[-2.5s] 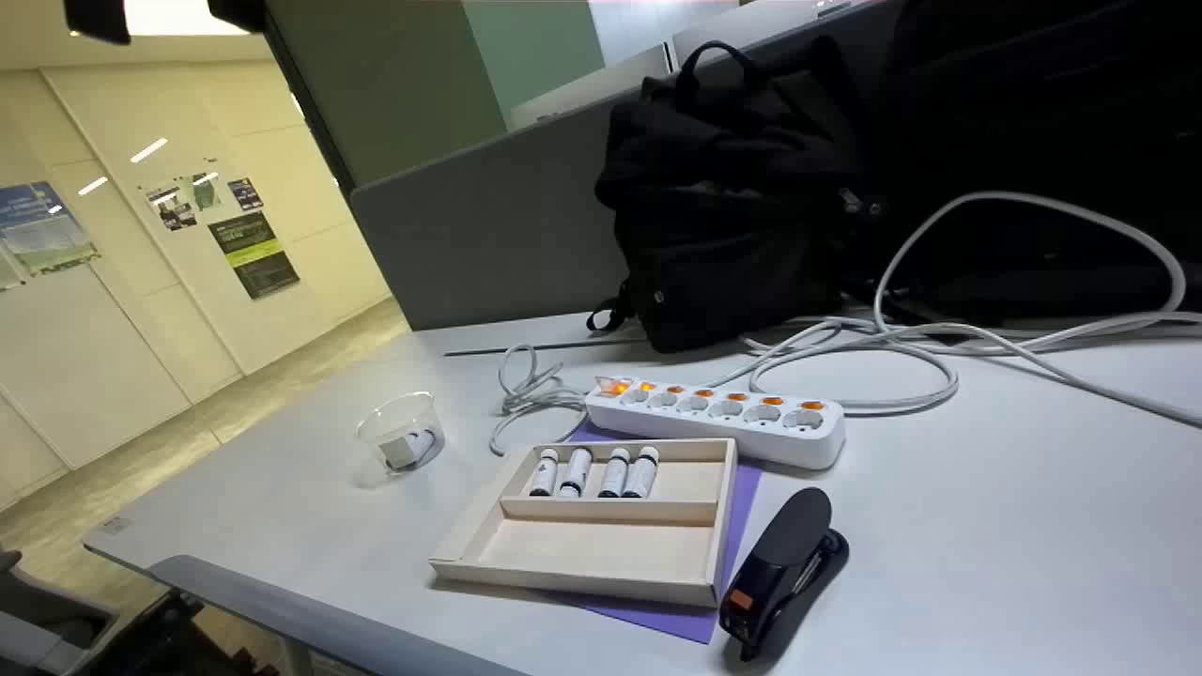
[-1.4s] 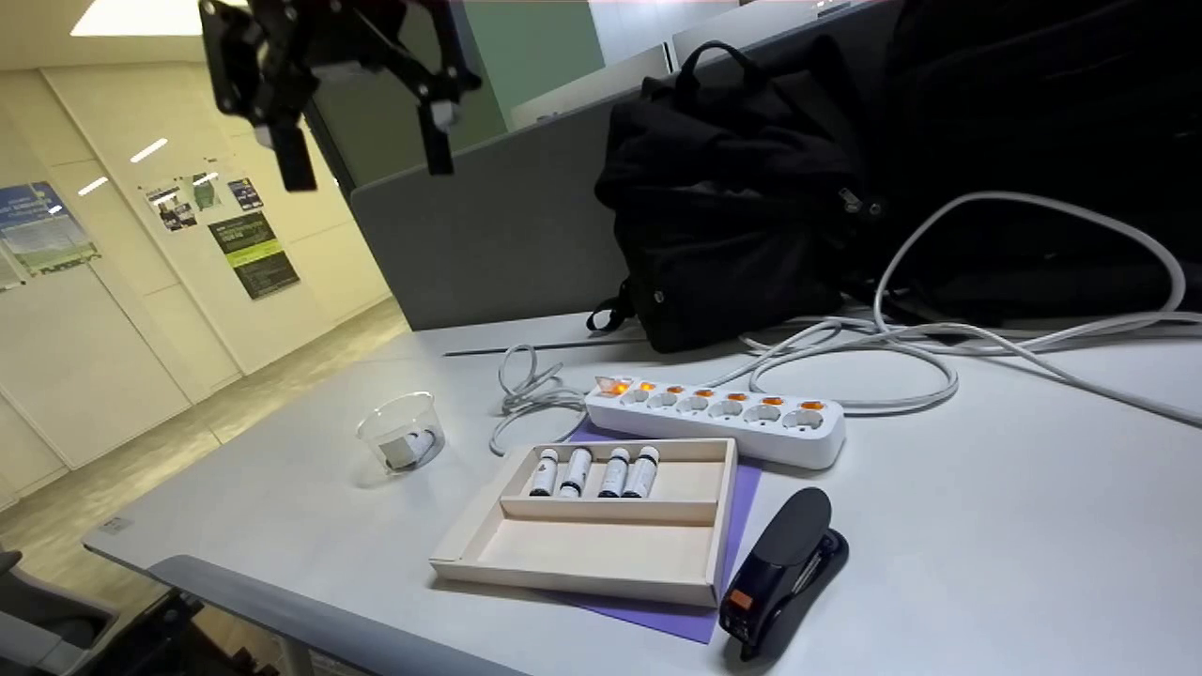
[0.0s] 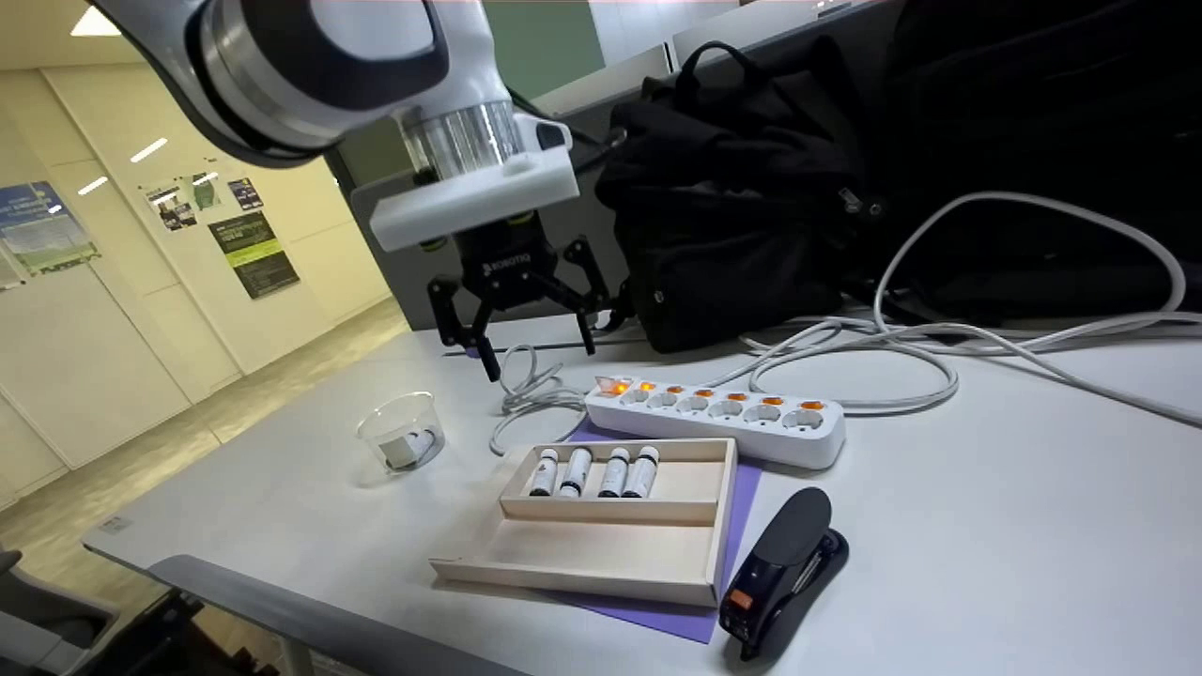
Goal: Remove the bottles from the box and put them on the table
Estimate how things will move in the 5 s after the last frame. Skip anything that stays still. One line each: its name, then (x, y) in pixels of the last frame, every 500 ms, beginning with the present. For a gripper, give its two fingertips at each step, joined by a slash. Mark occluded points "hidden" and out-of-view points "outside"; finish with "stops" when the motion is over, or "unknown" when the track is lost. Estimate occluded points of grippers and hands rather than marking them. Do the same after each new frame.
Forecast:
small white bottle with dark cap: (545, 471) (545, 471) (545, 471) (546, 471) (544, 461) (515, 427) (478, 407) (464, 433) (464, 452) stops
small white bottle with white cap: (575, 473) (575, 473) (575, 473) (575, 473) (567, 463) (534, 428) (497, 408) (483, 433) (483, 452) stops
gripper: (588, 348)/(501, 374) (606, 413)/(527, 434) (599, 428)/(521, 448) (595, 467)/(527, 489) (588, 480)/(553, 492) (540, 466)/(539, 466) (489, 430)/(489, 430) (474, 472)/(472, 472) (494, 467)/(462, 469) (519, 426)/(458, 433) (602, 396)/(528, 408)

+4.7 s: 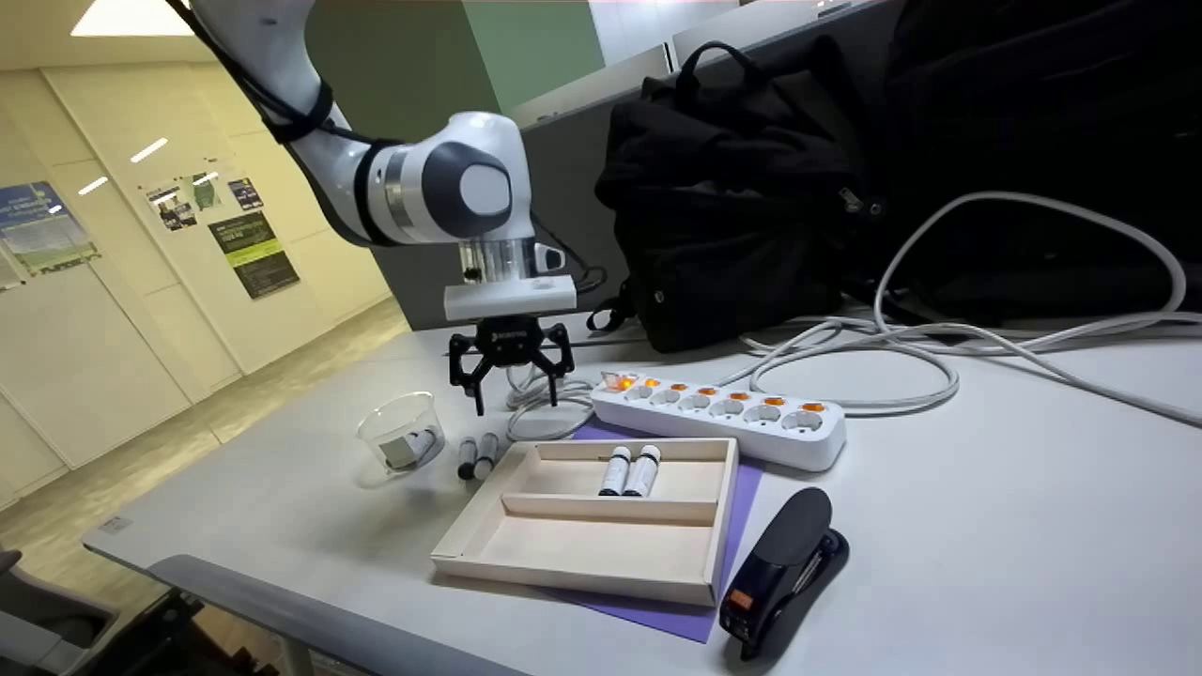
small white bottle with dark cap: (614, 473) (614, 473) (614, 473) (614, 473) (609, 471) (586, 458) (562, 445) (527, 417) (482, 405) (465, 439) (436, 469)
gripper: (550, 405)/(484, 414) (639, 410)/(556, 421) (639, 457)/(552, 463) (636, 470)/(555, 478) (629, 475)/(552, 484) (613, 494)/(565, 499) (590, 494)/(567, 497) (545, 431)/(524, 434) (491, 416)/(470, 419) (496, 447)/(466, 452) (529, 416)/(466, 428)

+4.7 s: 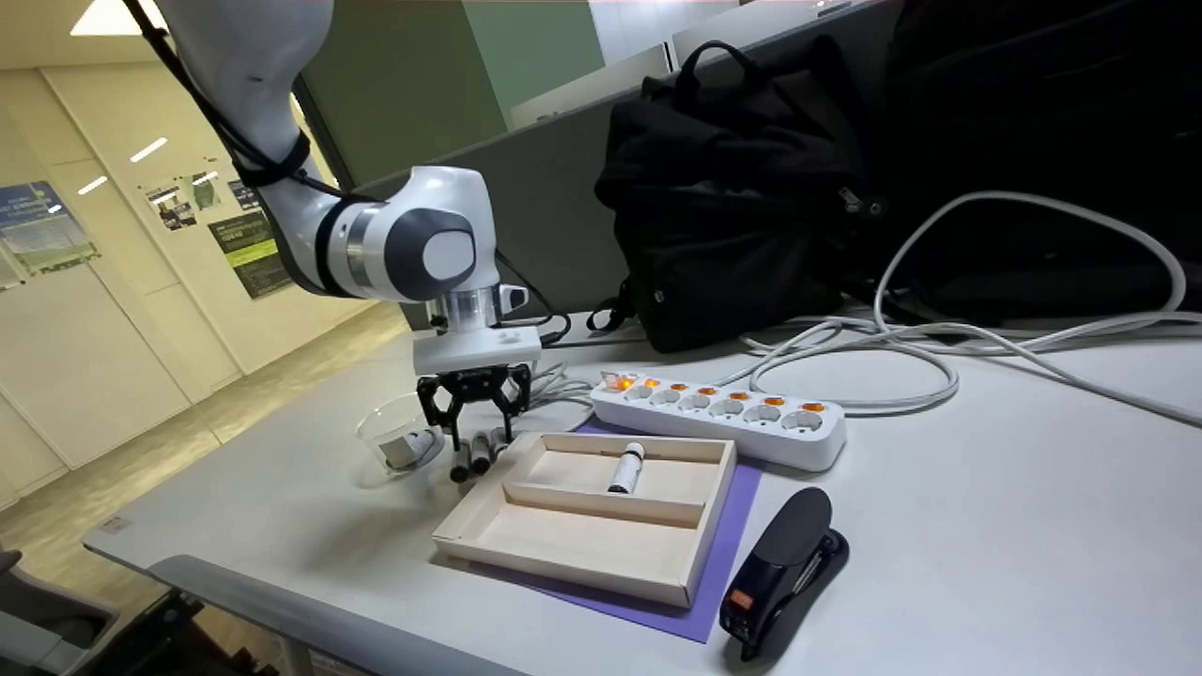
small white bottle with dark cap: (462, 458) (426, 473) stops
small white bottle with dark cap: (625, 471) (625, 471) (625, 471) (625, 471) (624, 470) (610, 460) (535, 400) (434, 333) (396, 332) (398, 371) (399, 409)
gripper: (508, 439)/(462, 447) (560, 402)/(489, 413) (653, 426)/(567, 432) (681, 468)/(599, 471) (655, 484)/(604, 490) (632, 479)/(609, 483) (556, 414)/(535, 418) (446, 345)/(426, 343) (396, 356)/(377, 348) (375, 404)/(358, 393) (382, 415)/(352, 394)

